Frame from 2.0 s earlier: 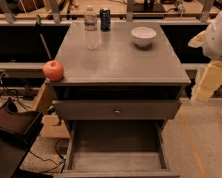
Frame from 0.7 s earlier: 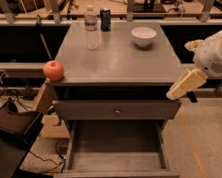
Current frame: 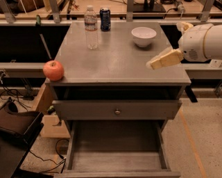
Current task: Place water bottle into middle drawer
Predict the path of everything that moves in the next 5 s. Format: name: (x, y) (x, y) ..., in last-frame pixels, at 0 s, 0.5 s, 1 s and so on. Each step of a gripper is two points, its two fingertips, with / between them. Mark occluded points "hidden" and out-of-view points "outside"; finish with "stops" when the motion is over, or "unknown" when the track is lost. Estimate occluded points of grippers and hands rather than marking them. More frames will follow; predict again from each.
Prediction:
robot gripper: (148, 66)/(178, 25) (140, 60)/(169, 22) (132, 54)/(161, 19) (122, 47)/(148, 15) (109, 40)/(134, 13) (100, 36)/(125, 13) (93, 33)/(118, 15) (87, 30)/(112, 15) (84, 27)/(103, 16) (83, 23)/(97, 16) (84, 21)/(96, 14)

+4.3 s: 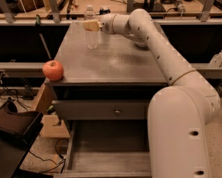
clear plastic water bottle: (91, 29) (92, 26) (93, 23) (94, 19) (97, 12) (104, 21) (112, 30) (131, 58) (144, 78) (142, 81) (140, 96)
robot gripper: (83, 24)/(97, 16) (84, 22)/(96, 15) (85, 19)/(96, 13) (85, 14)/(96, 9) (86, 5)/(98, 0) (94, 17)/(108, 6) (102, 29)/(117, 13) (123, 58)/(137, 41) (138, 79)/(151, 63) (136, 83)/(148, 66) (134, 98)/(145, 82)

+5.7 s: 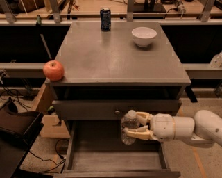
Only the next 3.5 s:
clear plastic water bottle: (129, 128) (122, 134) (117, 137) (113, 140) (109, 142) (105, 145) (102, 149) (102, 149)
robot gripper: (124, 131)/(133, 115) (117, 137)/(125, 122) (112, 141)/(120, 125) (109, 143)/(116, 128) (105, 145)/(112, 131) (102, 148)/(108, 134) (99, 152)/(104, 138) (98, 152)/(104, 139)

